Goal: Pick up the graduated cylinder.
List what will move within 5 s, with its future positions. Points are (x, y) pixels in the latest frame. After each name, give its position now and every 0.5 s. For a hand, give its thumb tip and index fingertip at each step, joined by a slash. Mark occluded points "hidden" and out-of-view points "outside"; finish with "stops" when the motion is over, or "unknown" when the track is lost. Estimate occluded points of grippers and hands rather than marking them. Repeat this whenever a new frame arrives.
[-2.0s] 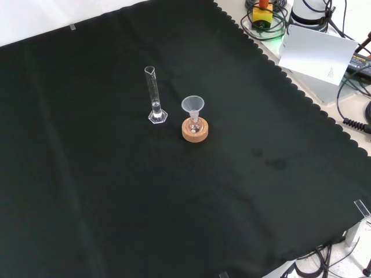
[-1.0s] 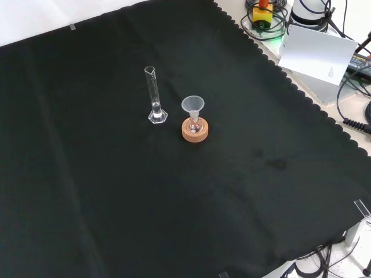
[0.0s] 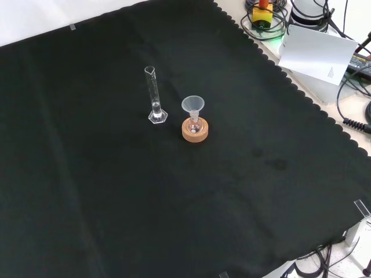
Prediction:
five-fingered robot hand: outside outside (154, 33)/(119, 29) (158, 42)/(122, 37) (162, 50)/(125, 45) (167, 61)/(129, 57) (170, 72)/(134, 70) (169, 79)/(135, 79) (168, 83)/(135, 84) (170, 86)/(137, 87) (171, 90)/(138, 91)

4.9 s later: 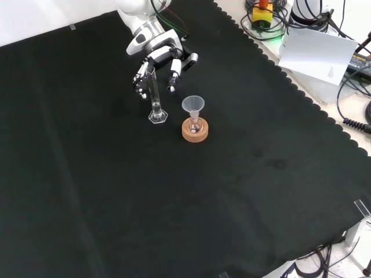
five-fingered robot hand: (172, 90)/(138, 91) (171, 91)/(137, 93) (169, 92)/(137, 94) (168, 93)/(137, 95) (167, 94)/(136, 96) (165, 95)/(136, 97) (164, 96)/(135, 98) (163, 96)/(135, 99) (163, 97)/(135, 99) (161, 96)/(137, 99) (159, 94)/(138, 96)

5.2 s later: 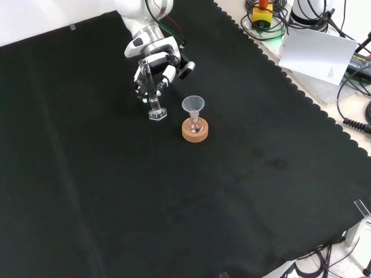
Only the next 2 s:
clear graduated cylinder: (152, 92) (153, 90) (150, 81) (153, 71) (156, 62)
five-fingered robot hand: (158, 94)/(139, 96) (161, 95)/(143, 98) (158, 87)/(140, 91) (161, 78)/(143, 80) (165, 68)/(147, 69)

